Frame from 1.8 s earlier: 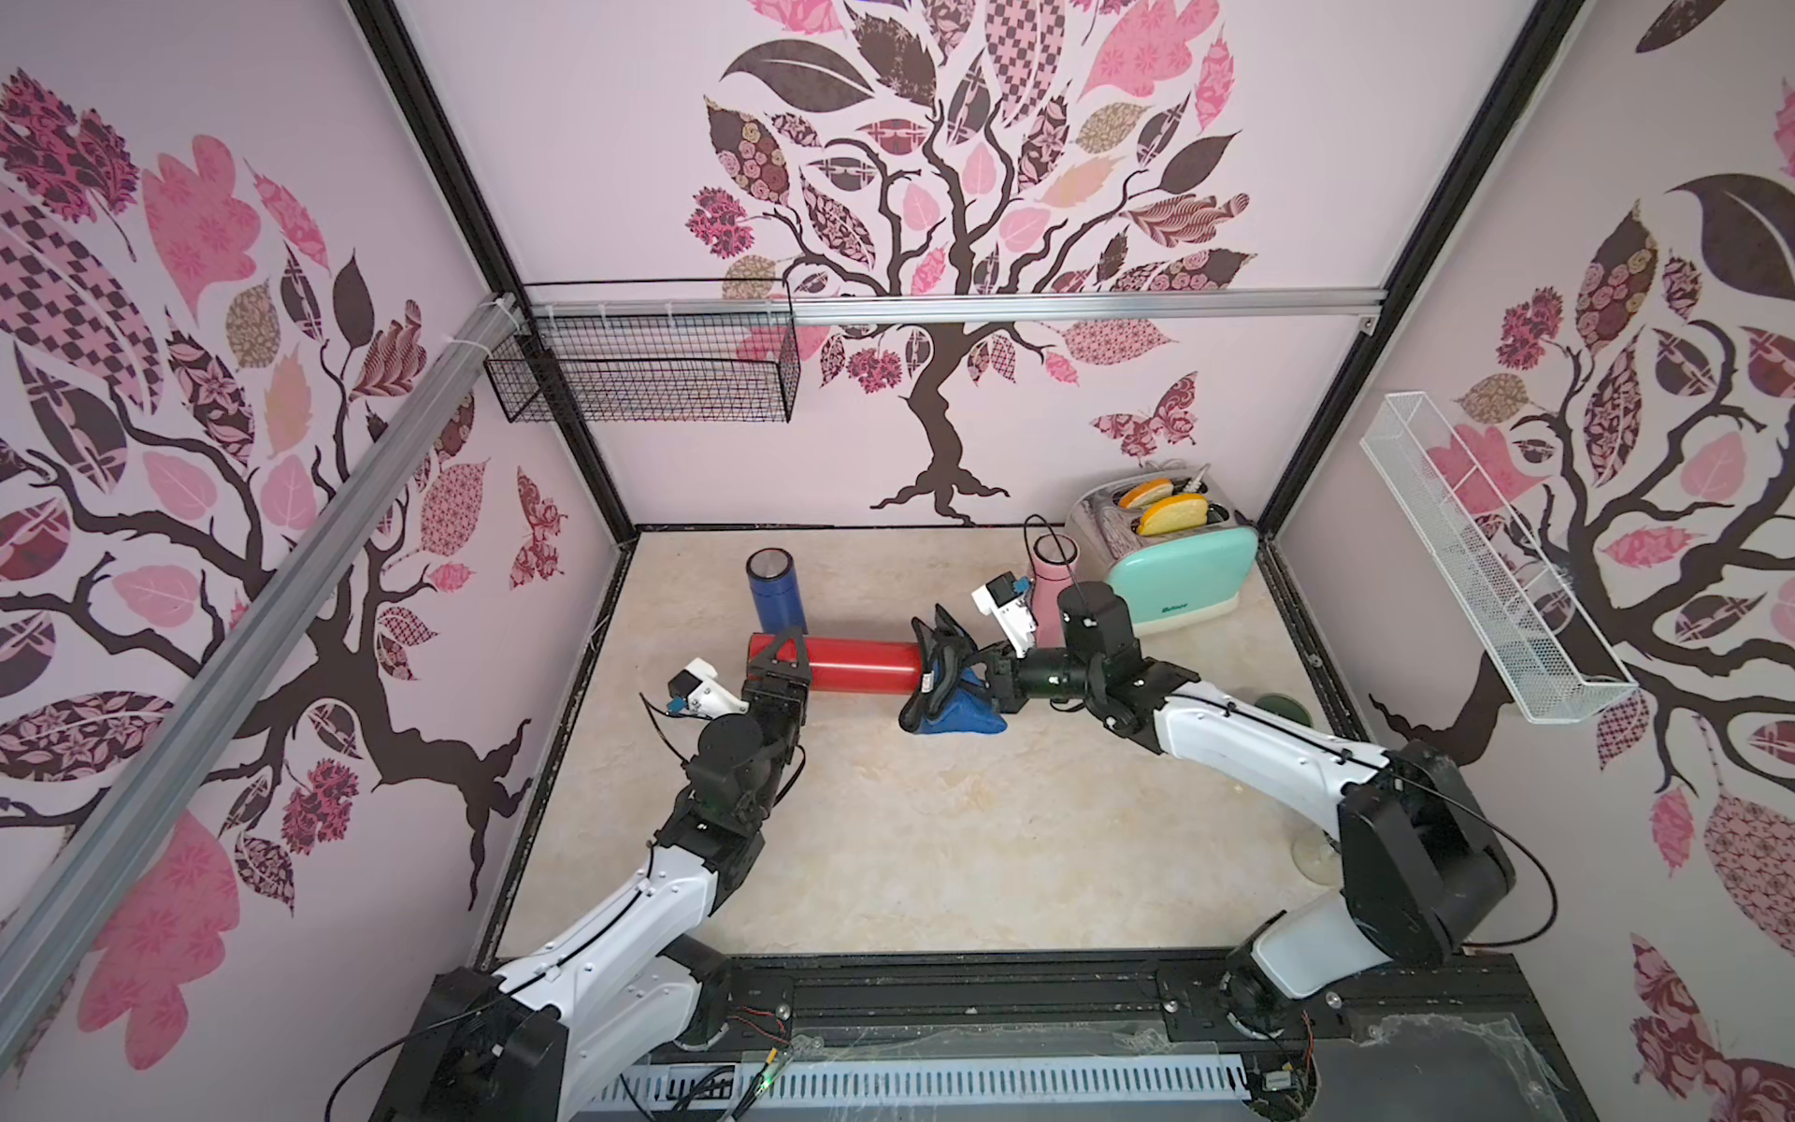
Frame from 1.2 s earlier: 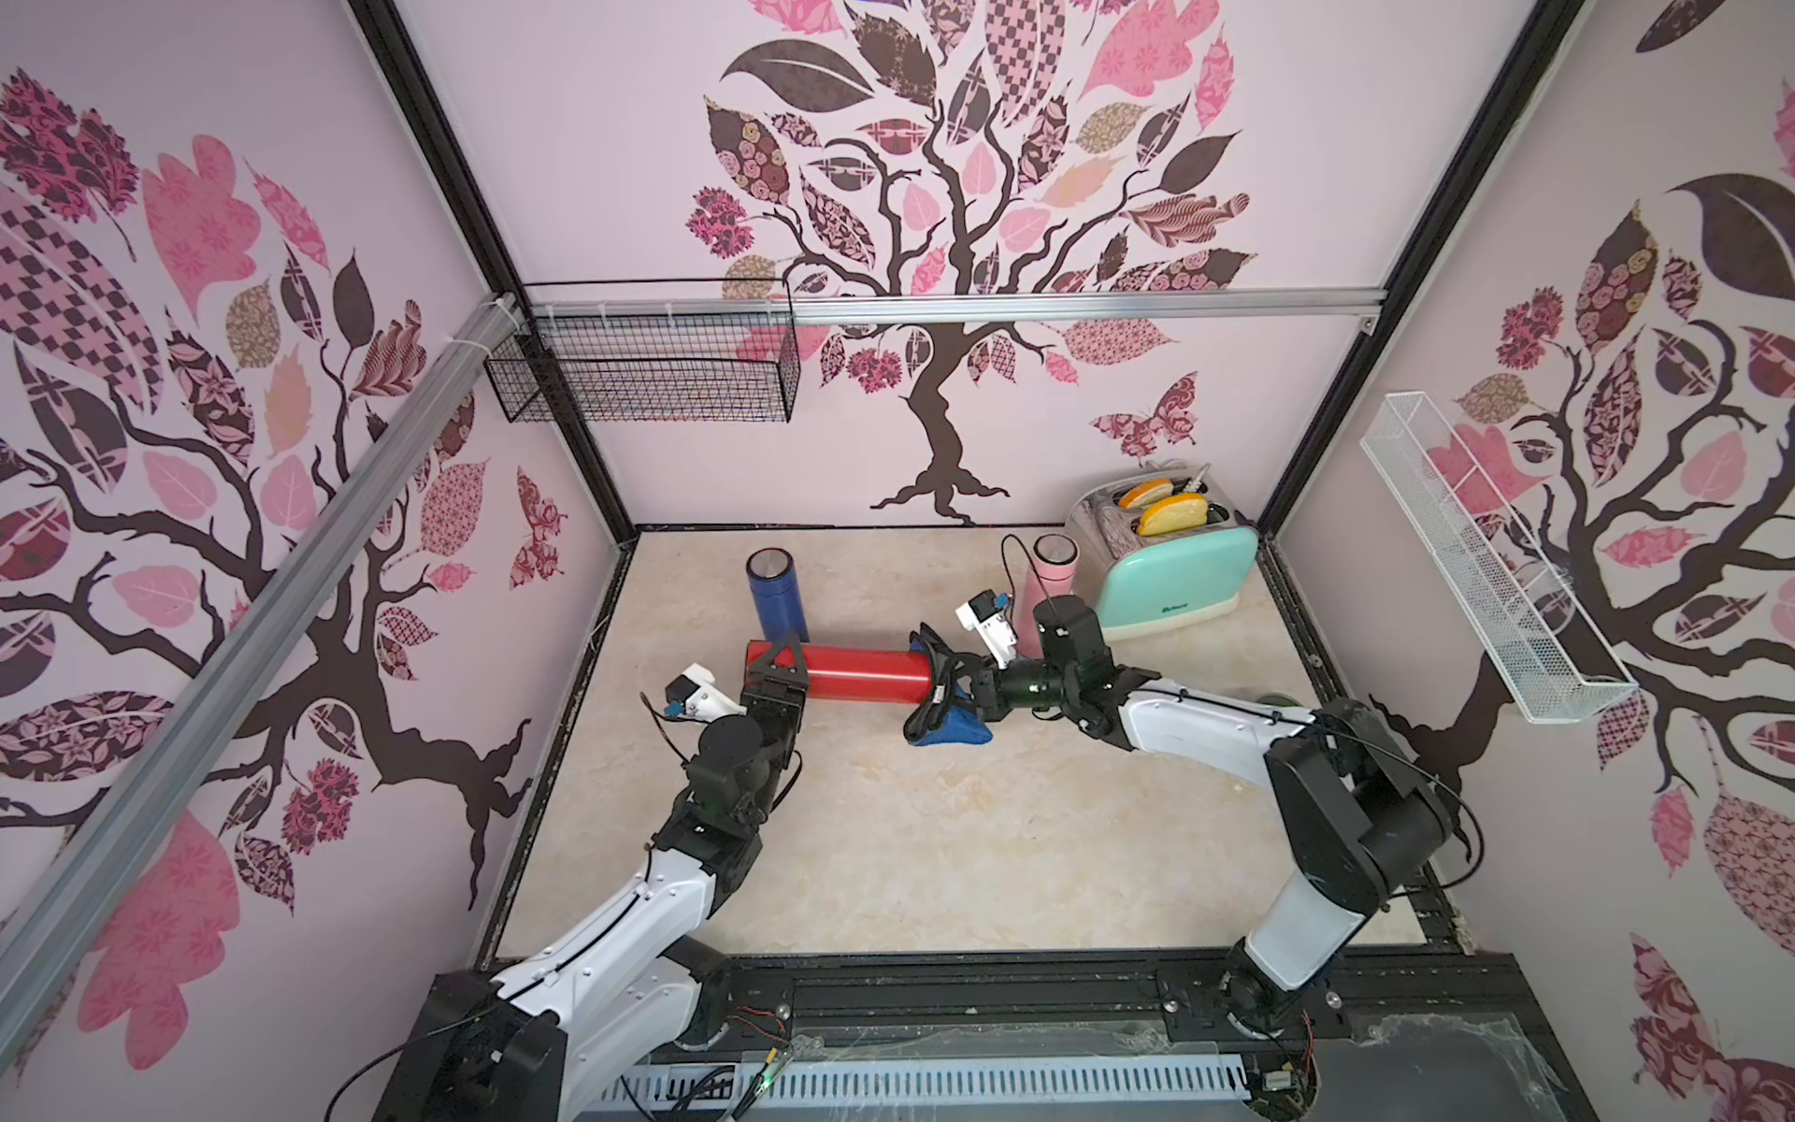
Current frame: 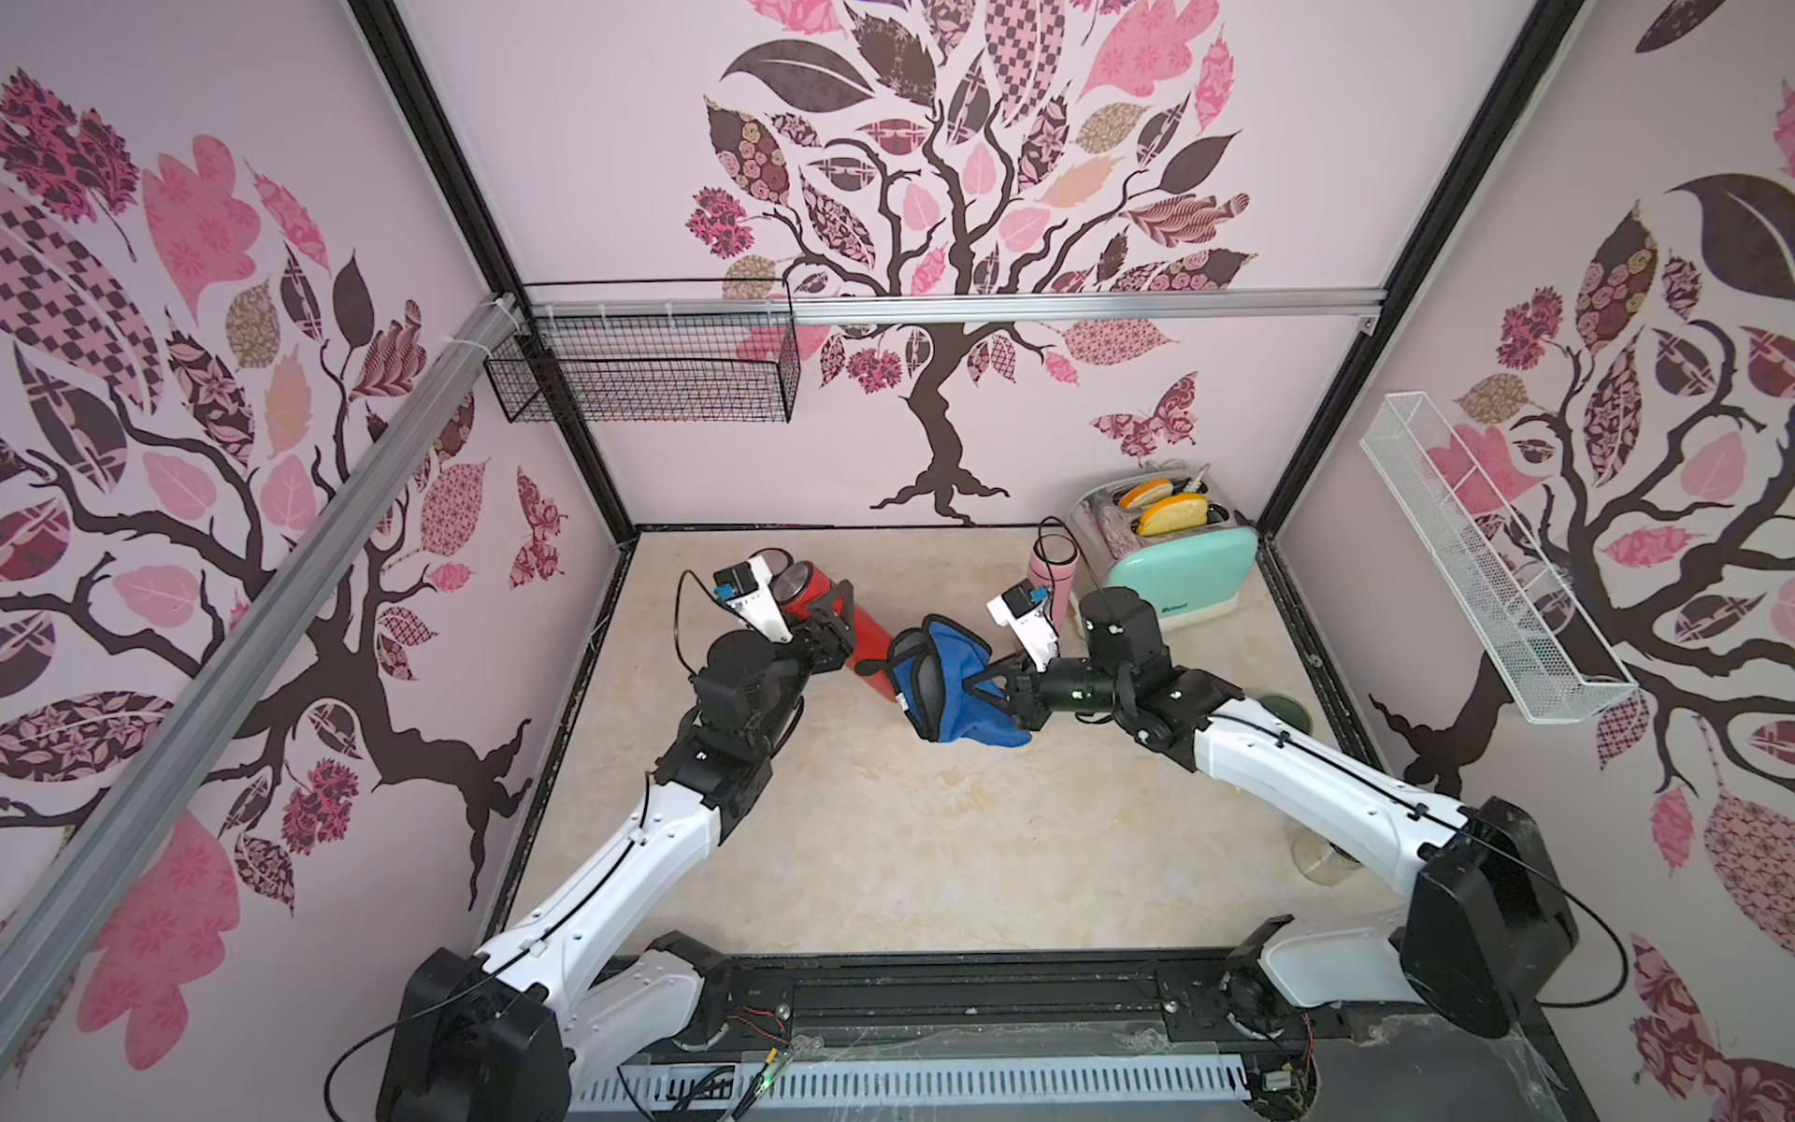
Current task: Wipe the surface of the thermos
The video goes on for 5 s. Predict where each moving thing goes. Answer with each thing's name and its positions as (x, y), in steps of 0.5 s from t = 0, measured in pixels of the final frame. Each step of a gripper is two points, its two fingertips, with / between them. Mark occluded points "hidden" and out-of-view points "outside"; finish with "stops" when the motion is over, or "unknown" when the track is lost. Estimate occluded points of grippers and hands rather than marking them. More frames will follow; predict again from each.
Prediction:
red thermos: (847, 631) (887, 615) (903, 611) (917, 600) stops
blue cloth: (956, 684) (952, 755) (954, 794) stops
robot's left gripper: (811, 594)/(850, 586) (869, 559)/(909, 568) (890, 566)/(927, 579) (903, 555)/(939, 569) (905, 554)/(941, 569) (907, 558)/(943, 574) (903, 561)/(946, 581) (886, 567)/(942, 590) (870, 602)/(928, 623) (883, 642)/(941, 670) (880, 660)/(937, 690)
robot's right gripper: (964, 687)/(965, 686) (958, 762)/(959, 761) (948, 792)/(969, 773) (948, 791)/(989, 752) (969, 775)/(1015, 734) (982, 742)/(1031, 701) (985, 680)/(1039, 645) (997, 575)/(1061, 550) (1023, 499)/(1088, 483) (1025, 525)/(1081, 510) (1019, 552)/(1071, 537)

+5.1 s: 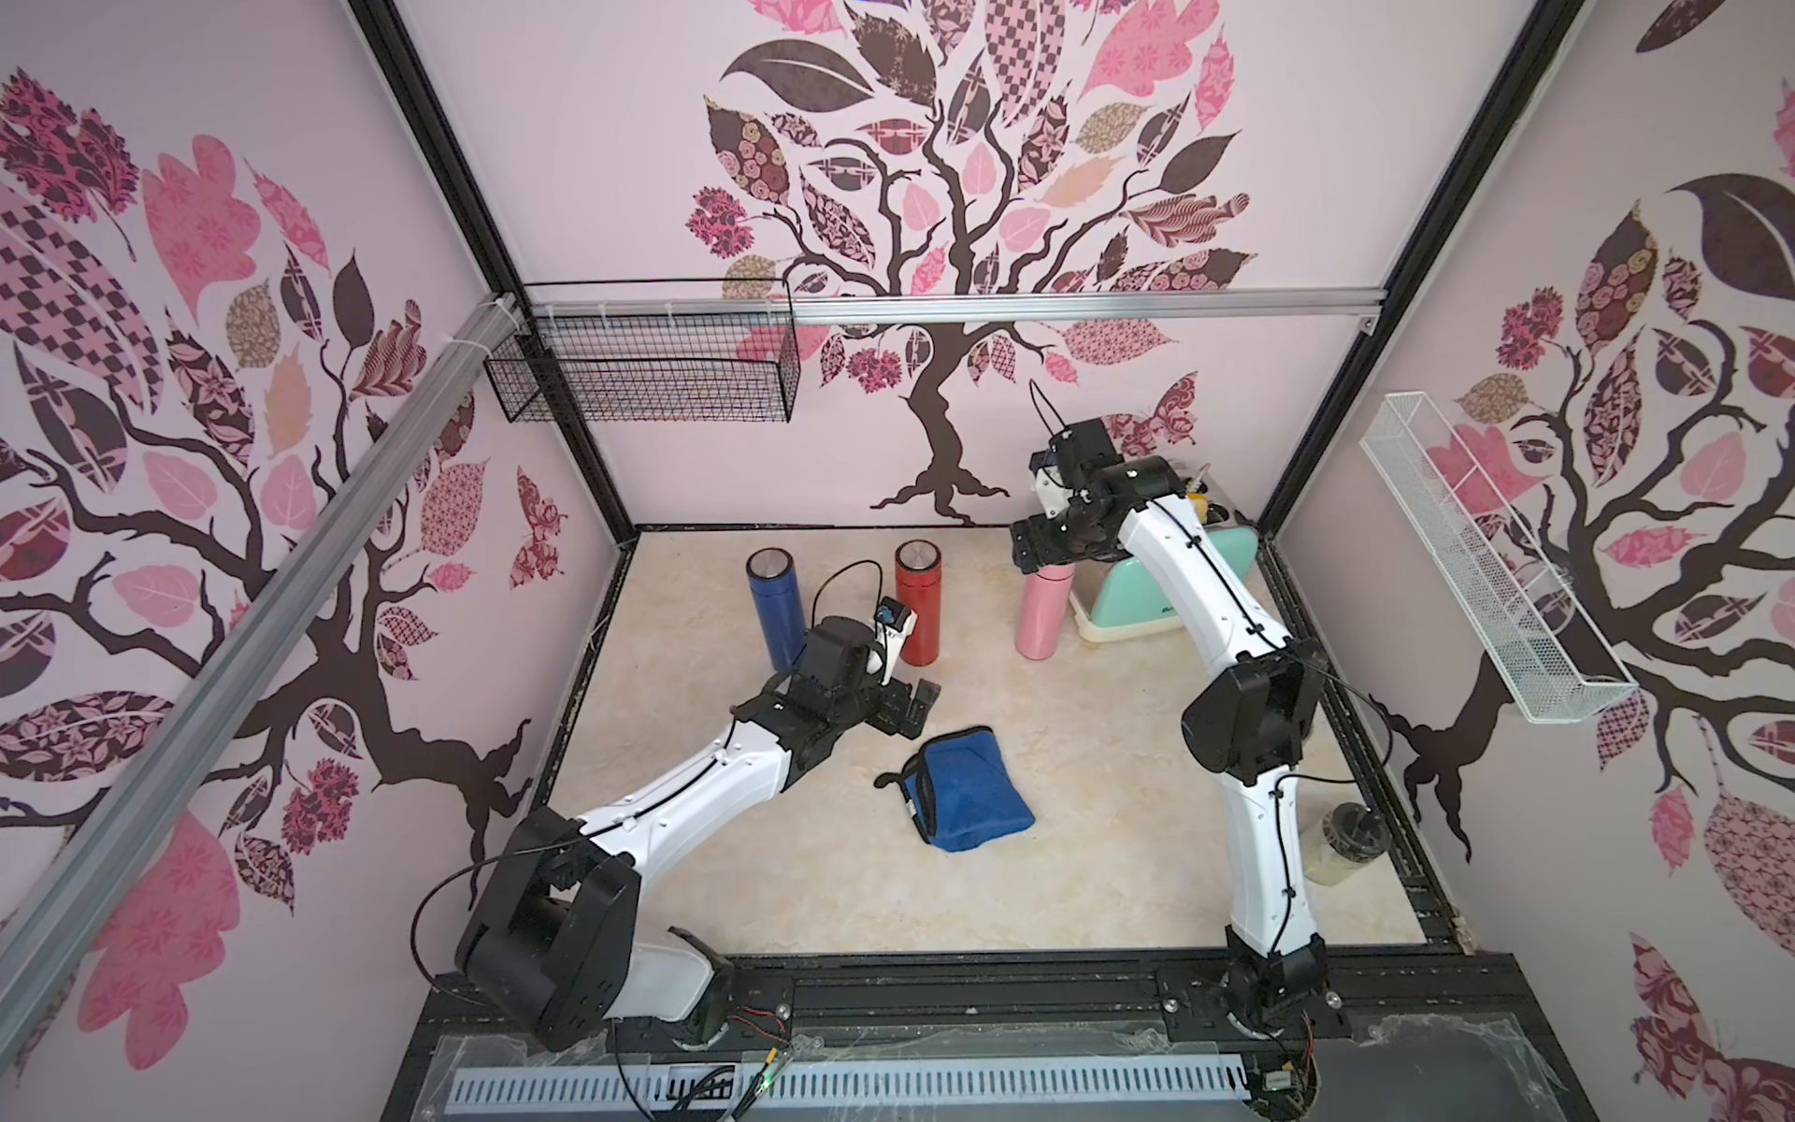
blue cloth: (965, 788) (965, 788) (965, 788) (965, 788) (965, 788) (967, 798) (960, 792) (920, 751) (929, 700) (944, 677) (928, 701)
pink thermos: (1046, 597) (1046, 597) (1046, 597) (1046, 600) (1066, 600) (1073, 608) (1074, 603) (1034, 679) (1016, 717) (986, 745) (970, 732)
robot's left gripper: (880, 660)/(937, 691) (879, 665)/(936, 697) (880, 668)/(935, 701) (892, 687)/(945, 723) (928, 739)/(973, 785) (929, 765)/(968, 813) (947, 786)/(953, 794) (903, 743)/(905, 744) (917, 703)/(920, 704) (939, 679)/(941, 680) (936, 700)/(938, 700)
robot's right gripper: (1018, 558)/(1070, 543) (1017, 580)/(1067, 565) (1021, 583)/(1064, 569) (1026, 584)/(1061, 572) (1052, 589)/(1090, 576) (1058, 600)/(1096, 586) (1059, 595)/(1098, 580) (1016, 679)/(1050, 656) (1000, 724)/(1027, 691) (971, 753)/(990, 714) (952, 738)/(973, 701)

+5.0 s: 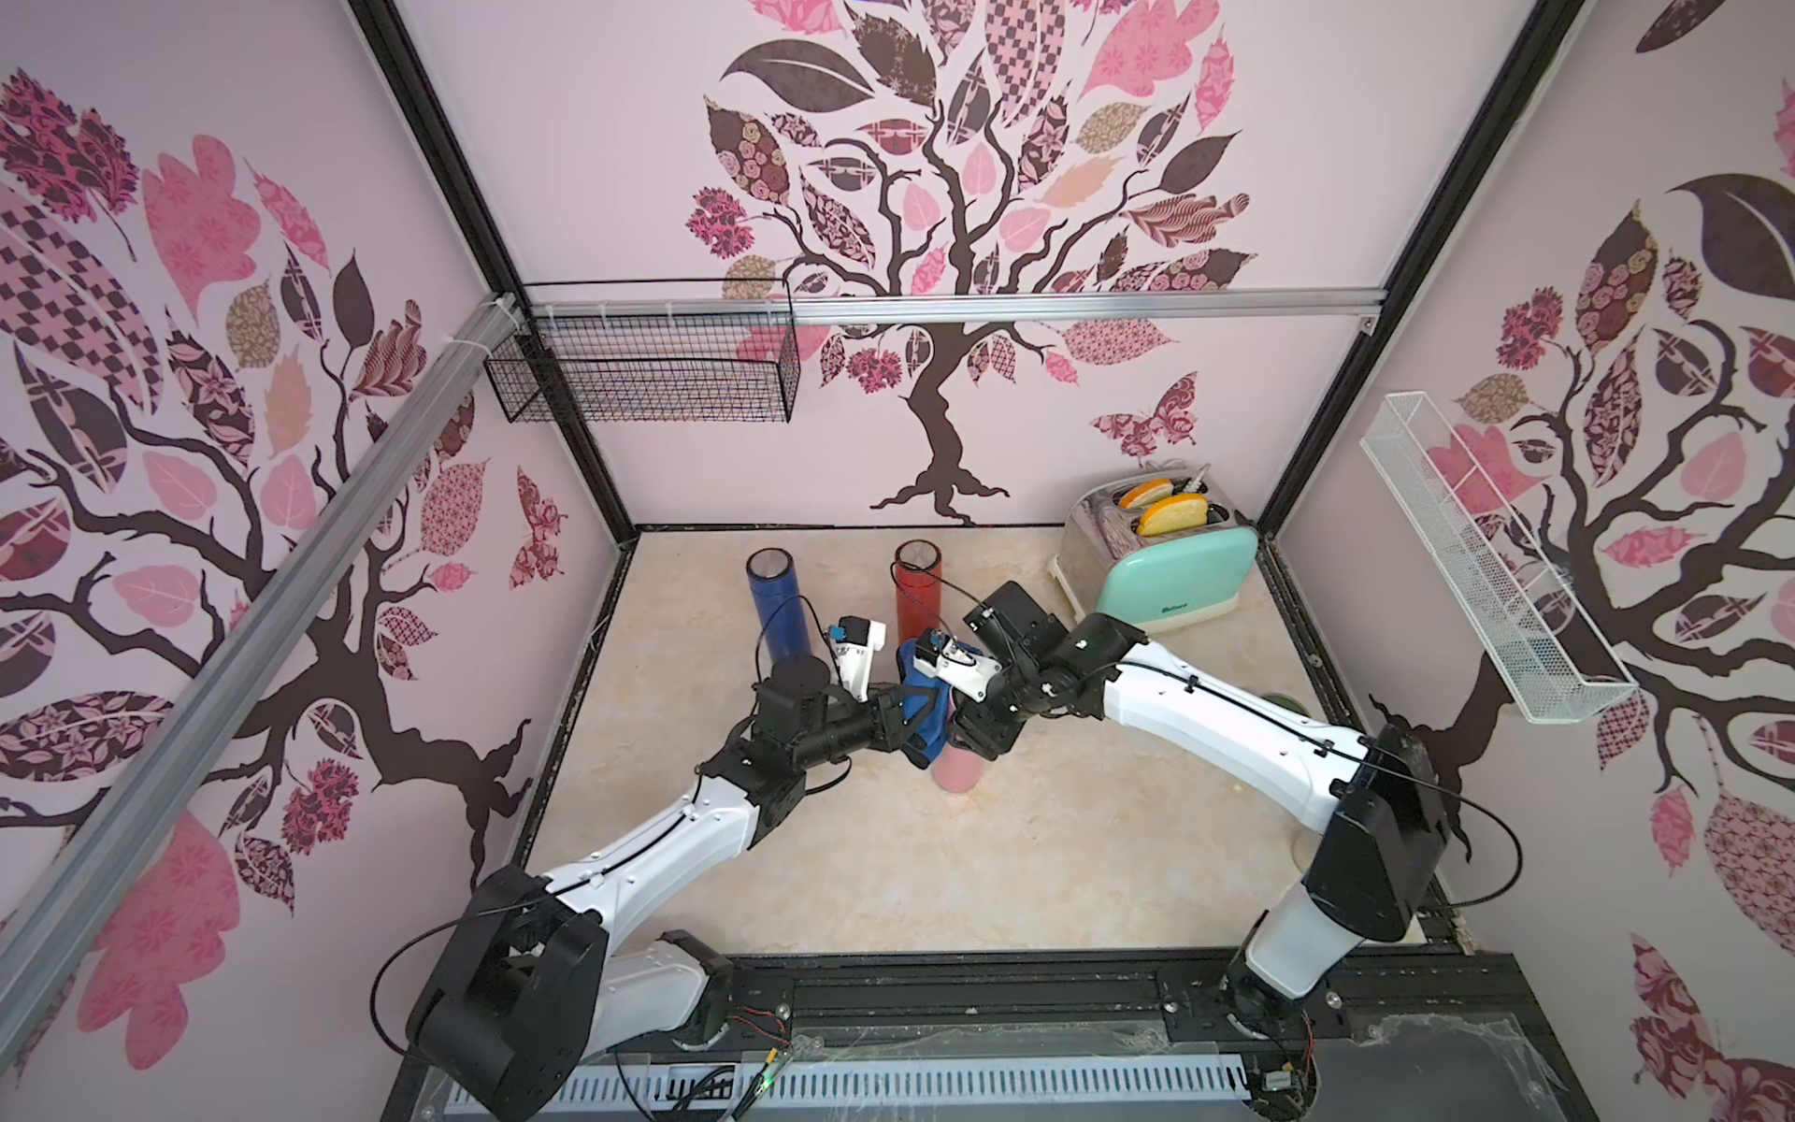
blue cloth: (928, 698) (923, 732) (923, 732) (931, 684) (914, 726) (906, 690) (897, 705) (889, 725) (881, 707) (878, 732) (878, 710)
pink thermos: (970, 732) (970, 729) (970, 729) (965, 726) (962, 726) (956, 718) (946, 711) (939, 707) stops
robot's left gripper: (937, 698)/(938, 698) (935, 729)/(936, 729) (933, 730)/(935, 730) (941, 687)/(943, 687) (927, 728)/(929, 728) (922, 696)/(924, 696) (906, 723)/(908, 723) (904, 716)/(907, 716) (896, 715)/(898, 715) (896, 738)/(899, 738) (893, 728)/(895, 729)
robot's right gripper: (953, 738)/(973, 701) (951, 738)/(972, 701) (951, 738)/(972, 701) (946, 736)/(968, 699) (943, 734)/(962, 697) (934, 714)/(966, 688) (919, 700)/(957, 682) (913, 695)/(951, 678) (904, 686)/(942, 671) stops

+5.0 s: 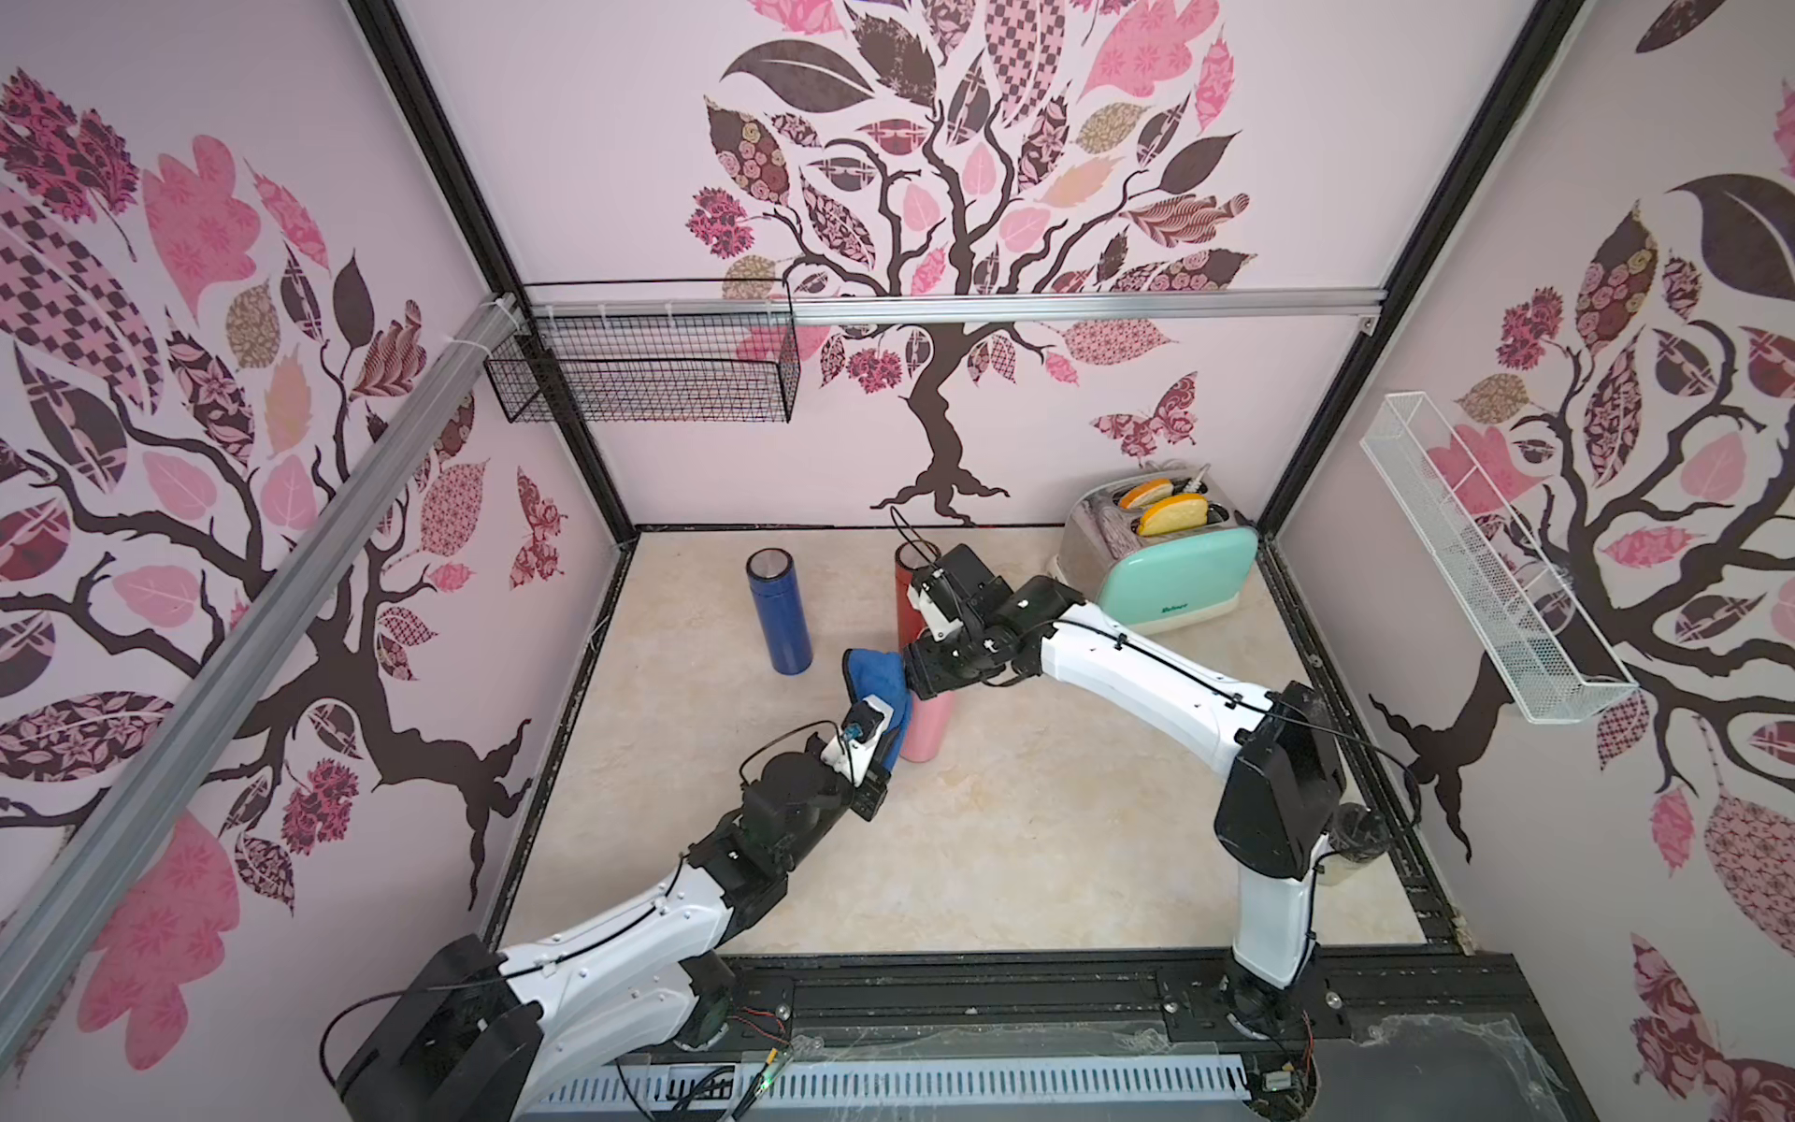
blue cloth: (878, 710) (912, 730) (941, 739) (946, 714) (955, 730) (975, 712) (985, 700) (979, 717) (1001, 682) (985, 698) (982, 690)
robot's left gripper: (893, 727)/(896, 729) (900, 774)/(902, 777) (924, 754)/(925, 757) (922, 706)/(924, 709) (934, 734)/(935, 737) (956, 703)/(957, 706) (959, 701)/(960, 704) (960, 724)/(961, 727) (982, 673)/(983, 675) (967, 695)/(968, 698) (958, 716)/(959, 719)

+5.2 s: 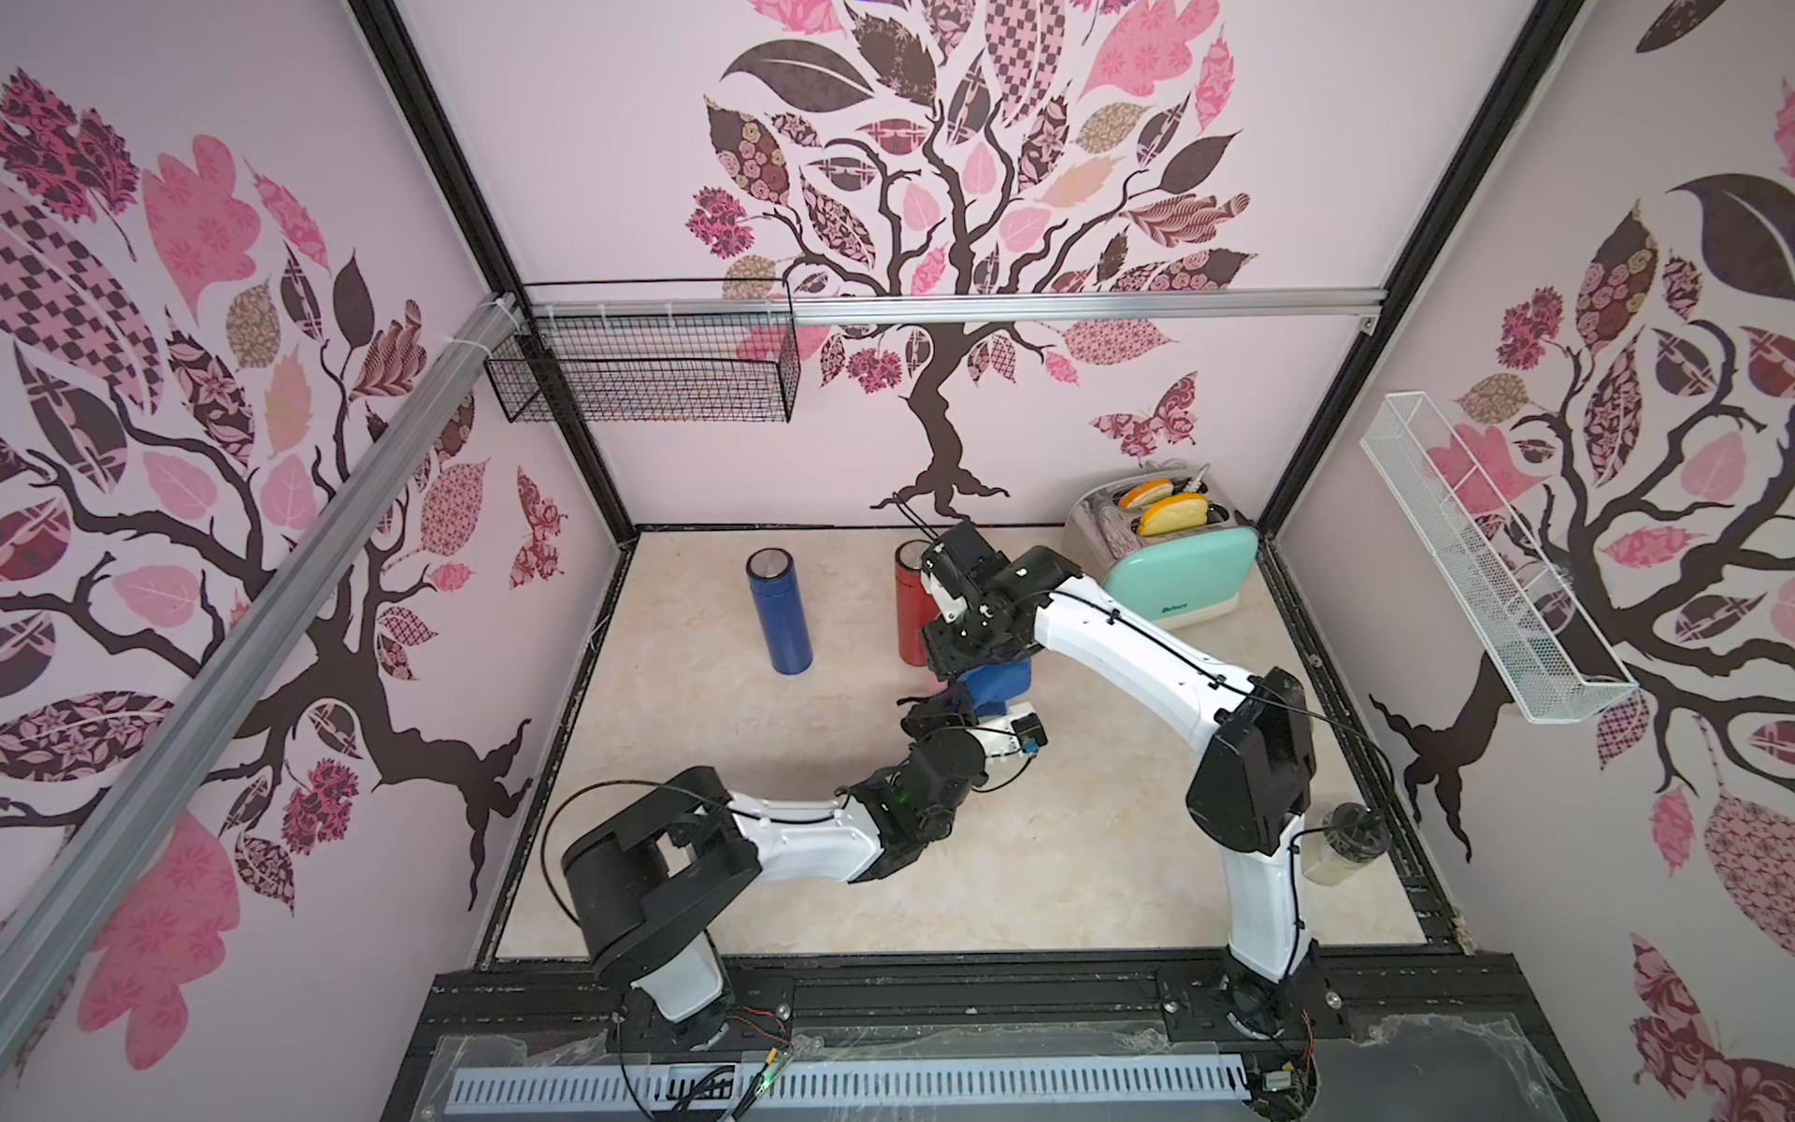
blue cloth: (982, 684) (969, 711) (952, 717) (922, 684) (914, 669) (928, 698) (934, 716) (962, 676) (959, 662) (948, 697) (944, 685)
pink thermos: (956, 684) (958, 684) (962, 687) (987, 703) (992, 718) (978, 731) (974, 739) (970, 741) (954, 732) stops
robot's left gripper: (960, 686)/(961, 689) (958, 707)/(958, 709) (930, 710)/(932, 712) (896, 693)/(898, 695) (908, 672)/(910, 674) (944, 687)/(945, 688) (938, 734)/(939, 734) (964, 687)/(965, 688) (957, 680)/(957, 680) (942, 721)/(943, 721) (947, 690)/(948, 690)
robot's right gripper: (932, 663)/(969, 647) (937, 661)/(975, 644) (943, 662)/(980, 643) (968, 682)/(1001, 657) (975, 720)/(999, 687) (962, 743)/(973, 701) (964, 756)/(973, 712) (967, 766)/(966, 720) (959, 755)/(954, 709) stops

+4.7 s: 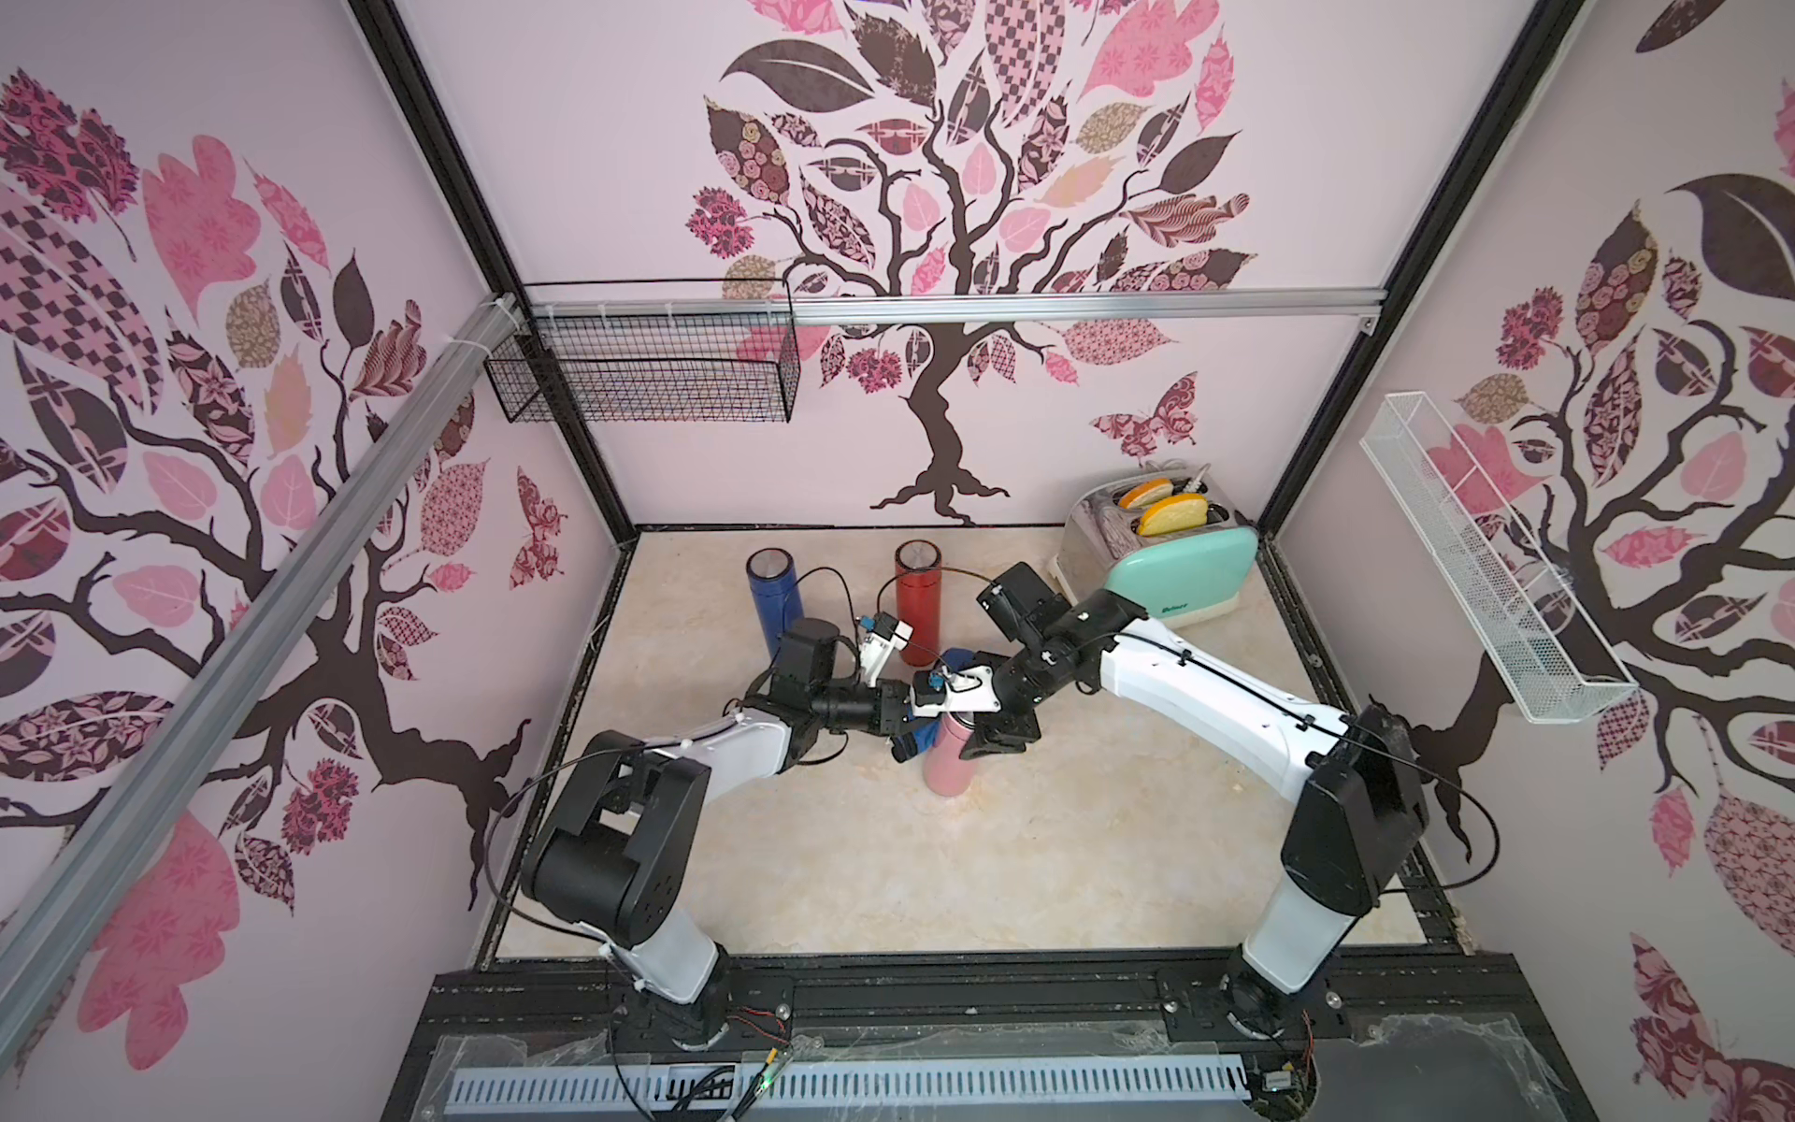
blue cloth: (945, 696) (942, 676) (922, 719) (913, 715) (886, 691) (853, 681) (829, 683) stops
pink thermos: (954, 738) (954, 738) (951, 738) (947, 735) (935, 726) (927, 718) stops
robot's left gripper: (944, 708)/(945, 709) (945, 692)/(946, 692) (935, 733)/(937, 733) (934, 718)/(935, 718) (912, 696)/(914, 696) (850, 693)/(853, 693) (828, 689)/(830, 688) stops
robot's right gripper: (965, 752)/(955, 708) (963, 749)/(950, 706) (959, 750)/(944, 707) (958, 750)/(942, 708) (949, 743)/(934, 699) (936, 733)/(926, 690) (921, 718)/(920, 678) (915, 722)/(918, 668) (916, 725)/(921, 666) (923, 728)/(929, 669) (907, 732)/(918, 675)

